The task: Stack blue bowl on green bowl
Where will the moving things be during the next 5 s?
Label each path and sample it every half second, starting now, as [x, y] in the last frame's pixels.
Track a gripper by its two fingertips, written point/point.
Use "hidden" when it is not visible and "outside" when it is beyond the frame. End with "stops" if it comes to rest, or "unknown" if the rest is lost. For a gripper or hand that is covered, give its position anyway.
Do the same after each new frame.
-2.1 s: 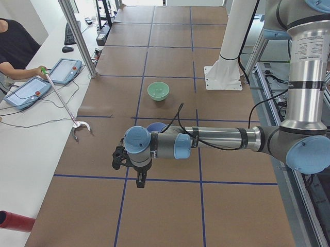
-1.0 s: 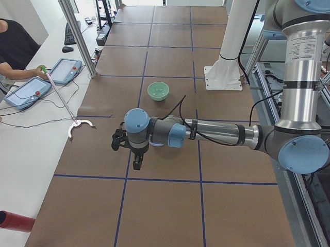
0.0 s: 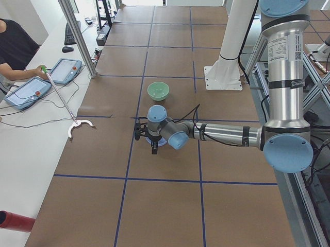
blue bowl: [157, 134] [159, 132] [161, 131] [162, 126] [161, 108] [161, 91] [160, 85] [160, 83] [159, 82] [159, 86] [158, 89]
robot gripper: [154, 154]/[155, 148] [157, 151]/[158, 147] [160, 149]/[160, 145] [162, 142]/[162, 139] [162, 123]/[162, 120] [162, 104]/[162, 101] [162, 97]/[162, 95] [162, 95]/[161, 92] [161, 92]/[161, 90] [161, 94]/[161, 92] [158, 97]/[157, 94]

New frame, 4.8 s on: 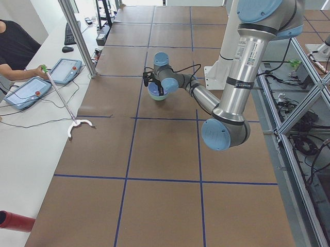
reacher tool with green handle: [65, 104] [53, 110] [41, 115] [38, 116] stops
robot gripper: [161, 96]/[161, 93] [150, 99]/[151, 95] [139, 101]/[141, 98] [137, 130]/[139, 126] [136, 166]/[138, 161] [140, 181]/[142, 176] [144, 190]/[145, 184] [147, 196]/[148, 190] [147, 195]/[148, 189] [147, 193]/[148, 187] [147, 192]/[148, 186]

